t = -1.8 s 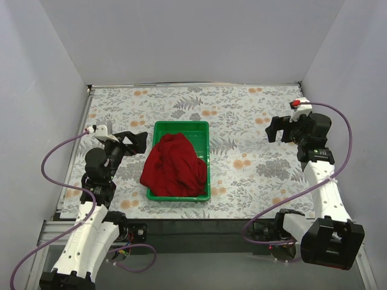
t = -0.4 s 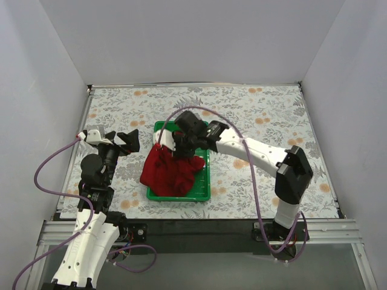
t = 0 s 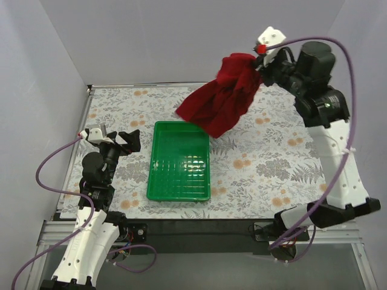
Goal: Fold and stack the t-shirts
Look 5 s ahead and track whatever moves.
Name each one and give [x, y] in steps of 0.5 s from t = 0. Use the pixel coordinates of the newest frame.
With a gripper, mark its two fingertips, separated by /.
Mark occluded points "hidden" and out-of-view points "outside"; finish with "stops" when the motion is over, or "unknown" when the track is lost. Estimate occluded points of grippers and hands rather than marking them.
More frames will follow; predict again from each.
red t-shirt: [223, 95] [276, 138] [254, 128] [248, 154] [247, 161] stops
green plastic tray: [180, 161] [180, 161] [180, 161] [180, 161] [180, 161] [164, 148] [141, 135] [131, 130] [131, 130] [124, 129] [114, 127]
robot's left gripper: [115, 131]/[138, 129] [122, 132]/[144, 131] [123, 132]/[145, 132] [126, 133]/[147, 132] [145, 145]/[158, 141] [146, 156]/[149, 155] [105, 134]/[115, 132] [90, 115]/[110, 107] [144, 125]/[162, 119] [149, 135]/[157, 133] [136, 135]/[141, 135]
robot's right gripper: [252, 61]/[254, 60] [254, 92]/[255, 91] [261, 88]/[262, 86] [256, 143]/[272, 129] [250, 157]/[264, 144] [251, 155]/[264, 141] stops

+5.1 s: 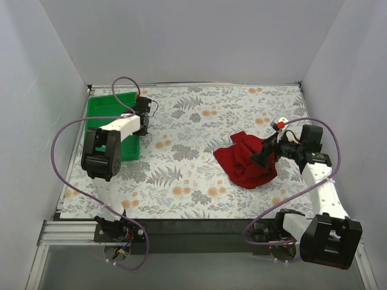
green plastic tray: [112, 127] [104, 124] [100, 125] [100, 123] [97, 117] [99, 117] stops
robot's left gripper: [133, 133]/[138, 134] [123, 125]/[132, 127] [122, 126]/[128, 127] [125, 125]/[130, 126] [118, 116]/[128, 117] [111, 108]/[130, 107] [133, 135]/[152, 136] [147, 143]/[162, 146] stops
robot's right gripper: [249, 156]/[261, 142] [250, 156]/[262, 143] [250, 156]/[261, 143] [250, 156]/[261, 143] [250, 156]/[261, 143] [250, 157]/[262, 143] [255, 160]/[267, 145] [256, 167]/[264, 146] [248, 186]/[246, 164] [252, 186]/[252, 164] [254, 171]/[258, 154]

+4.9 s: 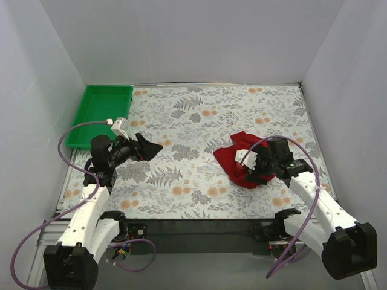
red t-shirt: [247, 161] [246, 151] [245, 142] [244, 139] [242, 138] [245, 134] [247, 131] [235, 115] [267, 104] [226, 147] [210, 162]
robot's left gripper: [148, 144]/[162, 146] [152, 145]/[166, 147] [171, 156]/[184, 159] [201, 144]/[212, 156] [209, 138]/[220, 151] [223, 142]/[228, 153] [219, 126]/[221, 128] [197, 88]/[199, 91] [199, 88]/[201, 92] [171, 106]/[173, 108] [138, 142]/[140, 141]
robot's right gripper: [253, 175]/[257, 156] [259, 145]/[260, 144] [252, 110]/[253, 109] [254, 101]/[255, 100] [261, 95]/[262, 94] [263, 94]/[264, 93] [276, 89]/[277, 88] [297, 68]/[299, 68] [347, 33]/[350, 32] [282, 49]/[283, 48] [202, 109]/[207, 106]

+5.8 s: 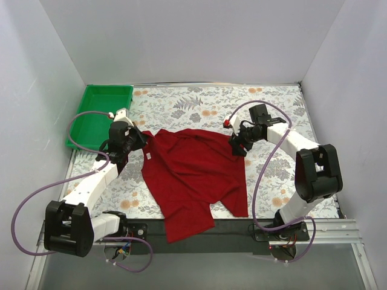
red t-shirt: [195, 175] [195, 175] [195, 175] [197, 173] [201, 170] [200, 170] [198, 169] [198, 169] [198, 169] [199, 166] [198, 157]
robot's left gripper: [145, 137]/[147, 136] [146, 139]/[147, 139] [146, 140]/[148, 139] [149, 142]/[151, 141] [151, 143]/[153, 143] [140, 136]/[152, 133] [156, 128]/[168, 126] [166, 129]/[173, 129] [162, 130]/[170, 131] [166, 129]/[168, 129] [153, 102]/[155, 102]
robot's right gripper: [232, 154]/[236, 144] [231, 162]/[235, 152] [236, 154]/[237, 152] [253, 128]/[254, 127] [251, 111]/[252, 111] [250, 110]/[250, 110] [249, 110]/[249, 110] [248, 111]/[249, 110] [249, 112]/[249, 111] [252, 111]/[253, 111] [256, 110]/[257, 109]

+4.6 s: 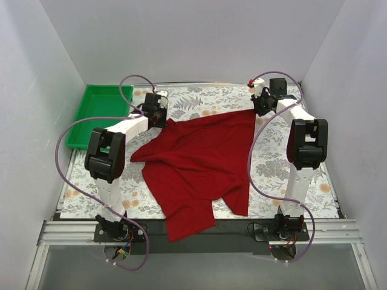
red t-shirt: [199, 165] [197, 155] [199, 157] [202, 159] stops
robot's left gripper: [162, 123]/[164, 124] [152, 102]/[154, 102] [154, 103]/[163, 103] [193, 120]/[199, 123] [184, 121]/[190, 124] [183, 120]/[189, 123] [184, 121]/[187, 122] [187, 121]/[189, 122] [185, 122]/[188, 122] [186, 126]/[189, 127] [185, 127]/[189, 128]
robot's right gripper: [255, 111]/[256, 111] [257, 109]/[258, 109] [261, 108]/[262, 108] [261, 109]/[262, 108] [261, 109]/[262, 109] [261, 110]/[261, 110] [261, 110]/[261, 110] [262, 112]/[263, 111] [264, 115]/[264, 115] stops

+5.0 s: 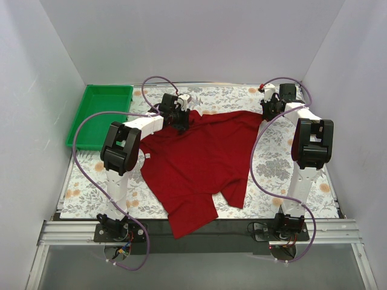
red t-shirt: [200, 161] [200, 161] [200, 160] [200, 160] [200, 160] [201, 153] [203, 143] stops
robot's left gripper: [185, 127]/[189, 128] [184, 127]/[189, 128] [183, 127]/[188, 128] [182, 126]/[187, 126] [181, 124]/[183, 124] [164, 91]/[166, 91] [155, 75]/[157, 75] [153, 81]/[164, 82] [155, 104]/[169, 103] [164, 175]/[174, 168] [168, 191]/[177, 180]
robot's right gripper: [263, 117]/[264, 117] [263, 117]/[264, 117] [263, 117]/[264, 117] [263, 117]/[264, 117] [263, 117]/[264, 117] [265, 112]/[266, 111] [265, 89]/[266, 89] [254, 96]/[268, 92] [248, 154]/[252, 138] [250, 192]/[249, 176] [249, 189]/[250, 175]

